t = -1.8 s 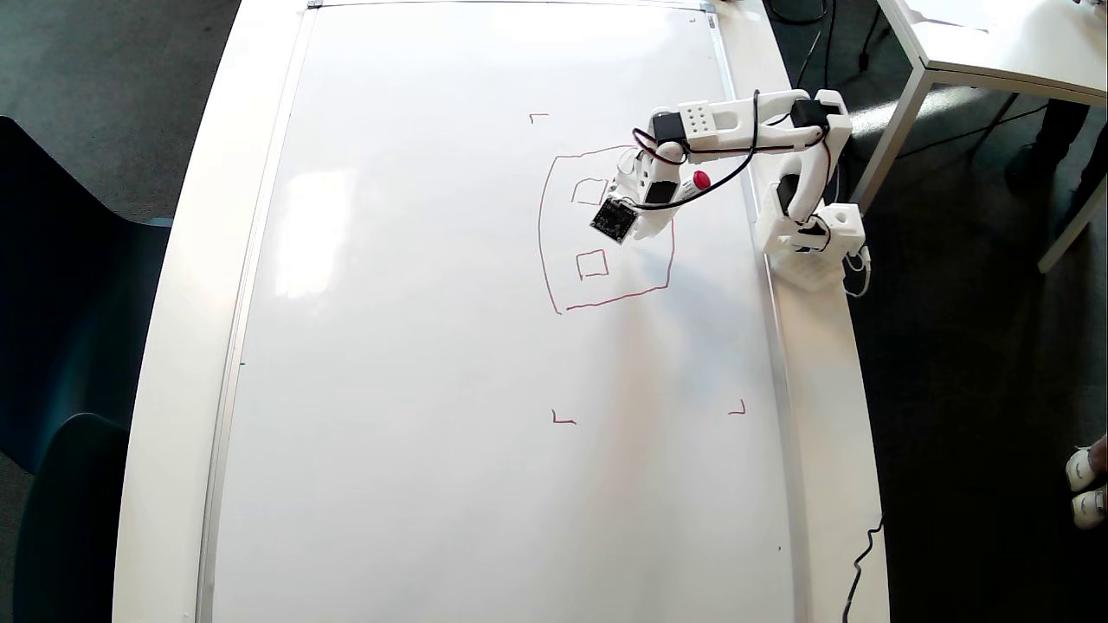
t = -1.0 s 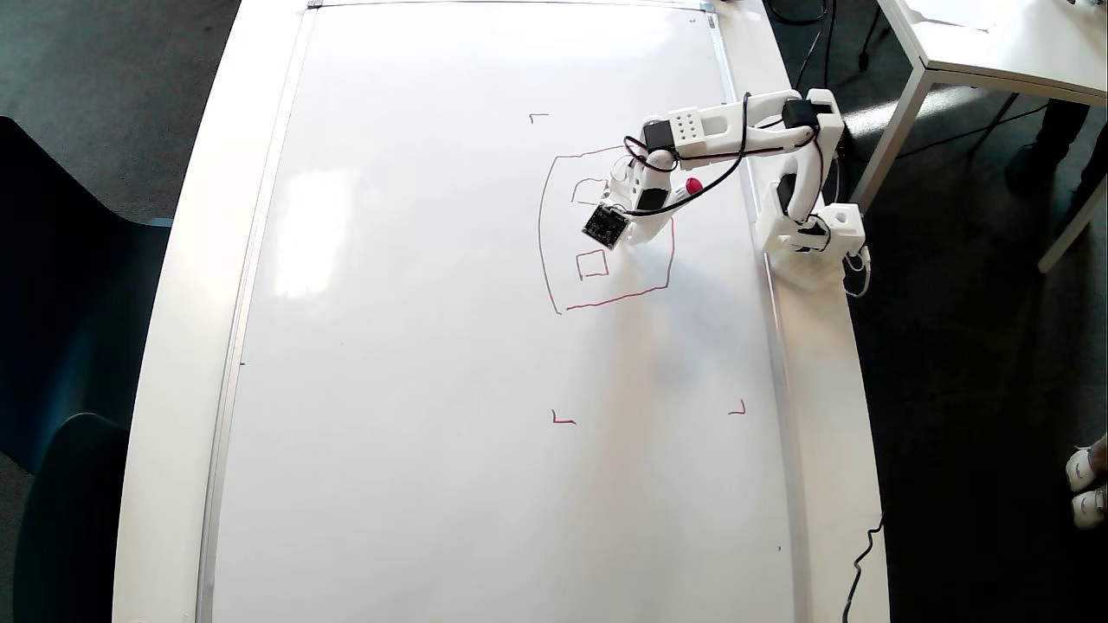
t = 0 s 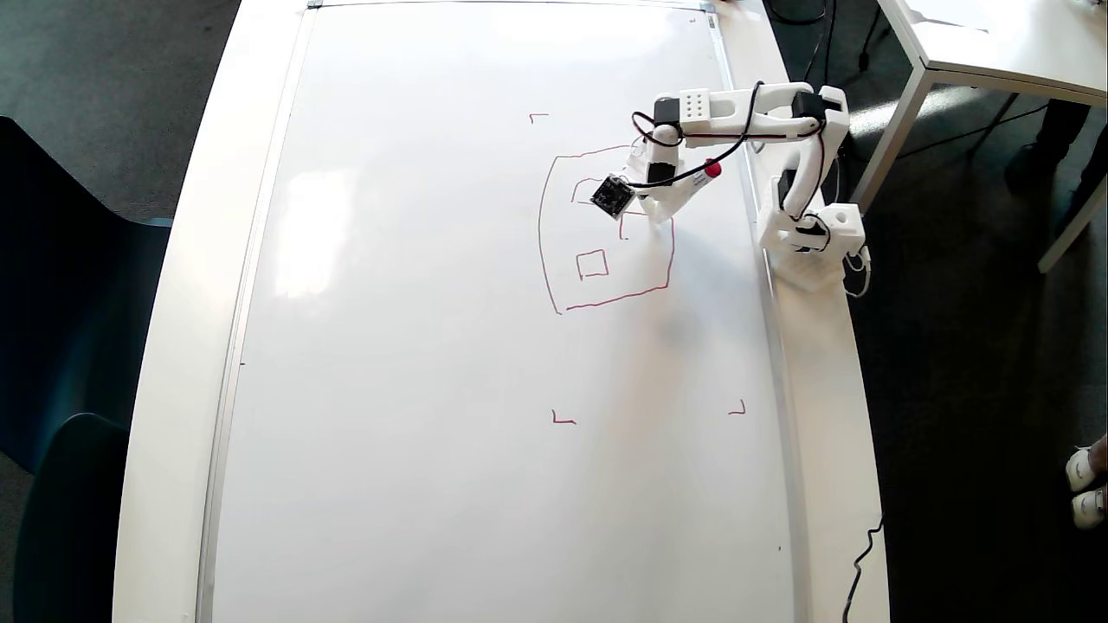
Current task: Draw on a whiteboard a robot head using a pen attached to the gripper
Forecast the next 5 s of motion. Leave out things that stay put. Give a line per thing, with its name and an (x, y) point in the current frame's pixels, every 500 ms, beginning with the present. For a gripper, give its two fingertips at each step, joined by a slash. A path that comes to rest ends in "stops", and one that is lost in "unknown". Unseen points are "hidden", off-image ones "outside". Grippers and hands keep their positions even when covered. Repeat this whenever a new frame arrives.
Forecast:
red marker pen: (679, 192) (676, 197) (673, 202) (665, 206) (649, 183) (621, 190) (593, 198) (584, 193) (583, 189) (590, 200) (588, 210)
gripper: (644, 220)/(644, 220) (649, 226)/(649, 226) (631, 233)/(631, 233) (618, 235)/(618, 235) (596, 208)/(596, 208) (566, 208)/(566, 208) (543, 225)/(543, 225) (533, 231)/(533, 231) (533, 213)/(533, 213) (547, 227)/(547, 227) (536, 241)/(536, 241)

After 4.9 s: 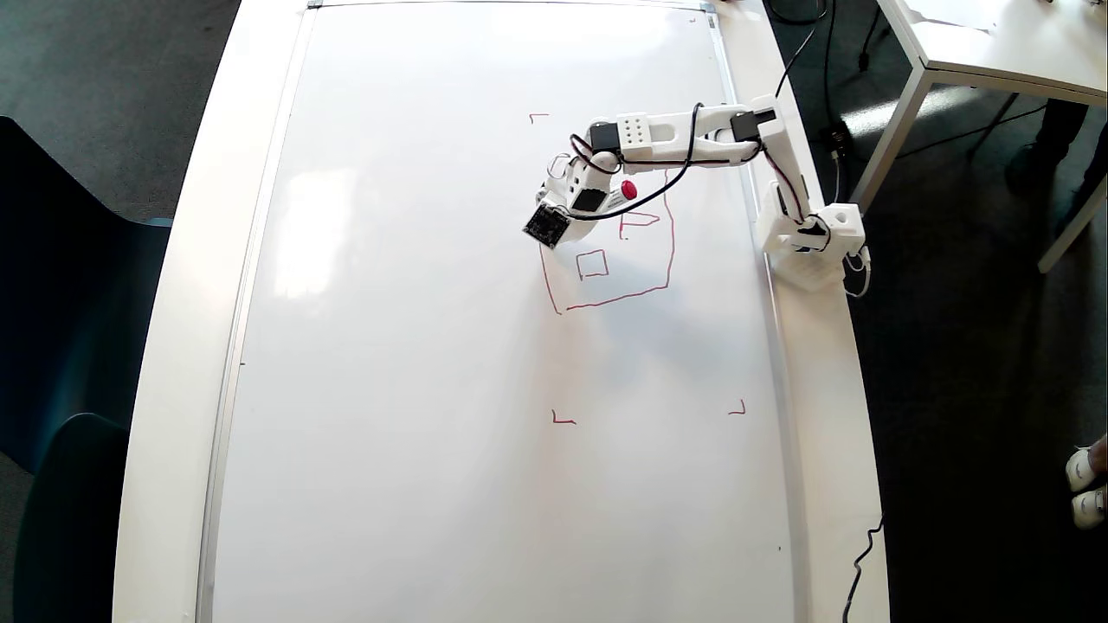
red marker pen: (590, 209) (577, 213) (566, 217) (562, 225) (559, 235) (549, 241) (543, 227) (549, 210) (559, 208) (563, 215) (563, 221)
gripper: (541, 242)/(541, 242) (528, 240)/(528, 240) (519, 243)/(519, 243) (517, 250)/(517, 250) (518, 263)/(518, 263) (501, 268)/(501, 268) (494, 250)/(494, 250) (499, 230)/(499, 230) (520, 229)/(520, 229) (520, 243)/(520, 243) (521, 254)/(521, 254)

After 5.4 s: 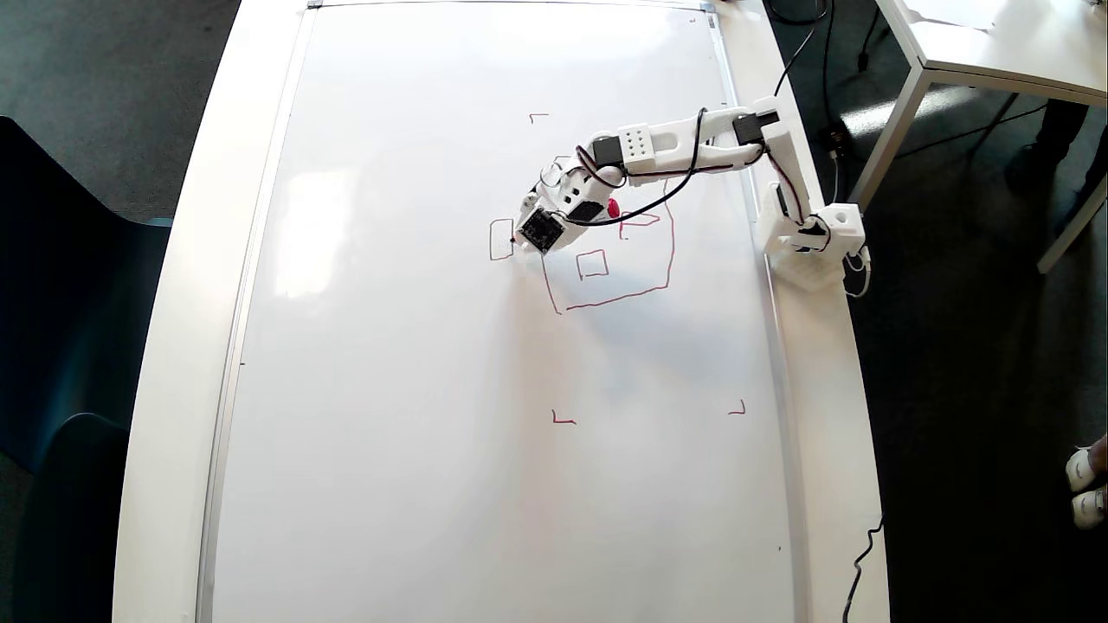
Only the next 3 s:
red marker pen: (564, 225) (584, 179) (651, 173) (666, 154) (687, 122) (764, 101) (841, 80)
gripper: (512, 245)/(512, 245) (530, 189)/(530, 189) (610, 190)/(610, 190) (614, 167)/(614, 167) (642, 104)/(642, 104) (772, 38)/(772, 38) (880, 62)/(880, 62)

